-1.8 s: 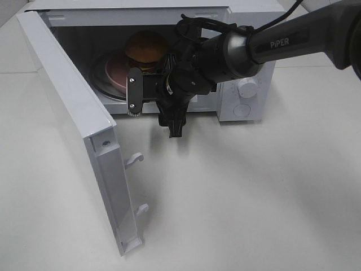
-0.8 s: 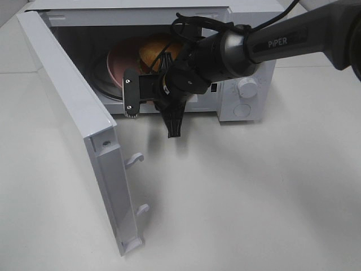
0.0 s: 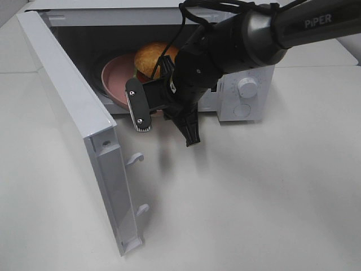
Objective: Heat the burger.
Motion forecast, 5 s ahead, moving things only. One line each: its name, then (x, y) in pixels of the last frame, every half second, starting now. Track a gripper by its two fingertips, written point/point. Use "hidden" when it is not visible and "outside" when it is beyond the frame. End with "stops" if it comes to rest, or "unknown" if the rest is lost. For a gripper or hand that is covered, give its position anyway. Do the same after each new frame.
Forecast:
pink plate: (147, 83) (148, 90) (161, 94) (195, 116) (228, 138) (278, 150) (319, 147) (327, 150) (319, 145) (318, 136) (319, 134)
burger: (160, 68) (161, 70) (171, 73) (207, 95) (242, 116) (292, 134) (336, 134) (345, 136) (336, 133) (334, 127) (334, 125)
right gripper: (166, 99)/(166, 105) (175, 106)/(175, 112) (195, 110)/(195, 115) (232, 134)/(231, 140) (269, 158)/(268, 164) (316, 174)/(315, 180) (349, 171)/(349, 177) (350, 172)/(349, 178) (332, 166)/(331, 171) (324, 156)/(323, 163) (328, 154)/(321, 165)

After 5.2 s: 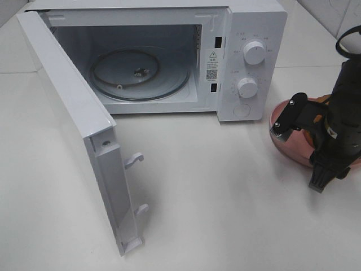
right gripper: (330, 155)/(320, 167) (350, 167)/(303, 183) (355, 153)/(314, 163) outside outside outside outside outside outside outside outside

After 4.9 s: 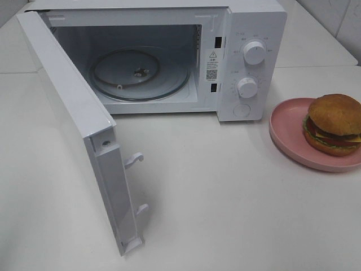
white microwave door: (80, 121) (80, 121) (84, 117) (114, 87) (132, 69) stops
left gripper: outside outside (33, 99)/(18, 74) (78, 87)/(63, 64) (125, 82)/(110, 60) (179, 87)/(162, 63) (200, 81)/(180, 63) (169, 60)/(148, 59) (104, 37)/(77, 53) outside outside

